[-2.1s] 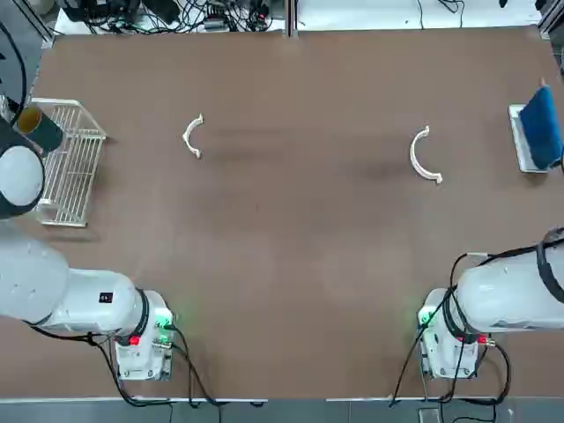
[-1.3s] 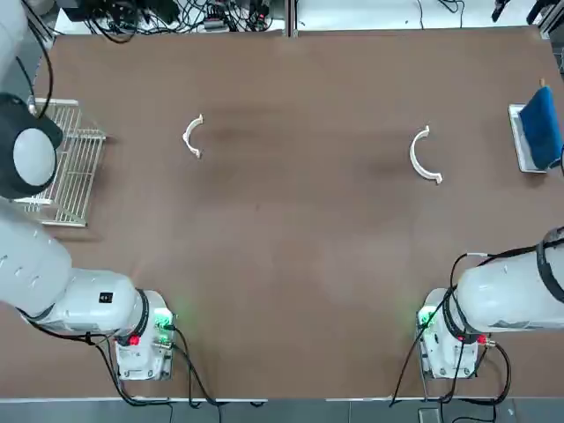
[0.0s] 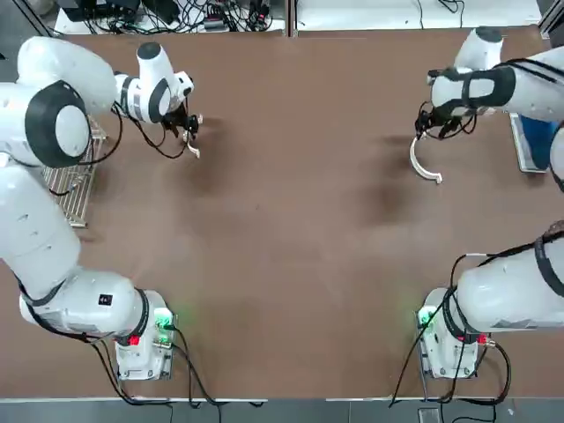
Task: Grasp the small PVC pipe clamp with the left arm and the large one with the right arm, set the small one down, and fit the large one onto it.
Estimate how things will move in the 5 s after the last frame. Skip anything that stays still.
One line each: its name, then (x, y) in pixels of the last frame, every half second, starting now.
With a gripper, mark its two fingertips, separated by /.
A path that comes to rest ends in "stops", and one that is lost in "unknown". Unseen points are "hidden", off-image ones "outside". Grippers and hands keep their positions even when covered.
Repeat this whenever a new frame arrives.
small white pipe clamp: (192, 136) (194, 138) (198, 117) (236, 118) (281, 126) (310, 135) (314, 143) stops
large white pipe clamp: (423, 156) (423, 156) (423, 156) (424, 152) (426, 148) (430, 130) (429, 97) (392, 92) (345, 107) (316, 128) (307, 139)
left gripper: (178, 137)/(194, 139) (185, 137)/(192, 139) (189, 116)/(195, 118) (226, 117)/(232, 119) (272, 126)/(278, 127) (301, 135)/(307, 136) (303, 142)/(312, 143) (282, 114)/(301, 111) (228, 66)/(250, 62) (183, 38)/(208, 33) outside
right gripper: (418, 139)/(440, 139) (408, 155)/(424, 158) (409, 158)/(417, 160) (411, 153)/(417, 155) (413, 148)/(419, 150) (416, 129)/(422, 131) (414, 95)/(420, 97) (377, 87)/(383, 88) (332, 101)/(339, 102) (304, 122)/(310, 123) (294, 135)/(300, 136)

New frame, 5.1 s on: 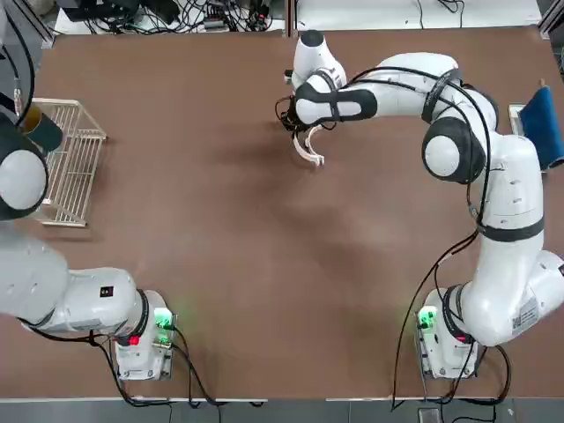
right gripper: (293, 137)/(298, 138) (295, 138)/(300, 139) (298, 139)/(303, 140) (298, 140)/(304, 141) (298, 140)/(304, 140) (298, 140)/(303, 141) (295, 141)/(305, 142) (300, 125)/(320, 125) (341, 67)/(367, 72) (398, 30)/(427, 37) (451, 22)/(483, 26)

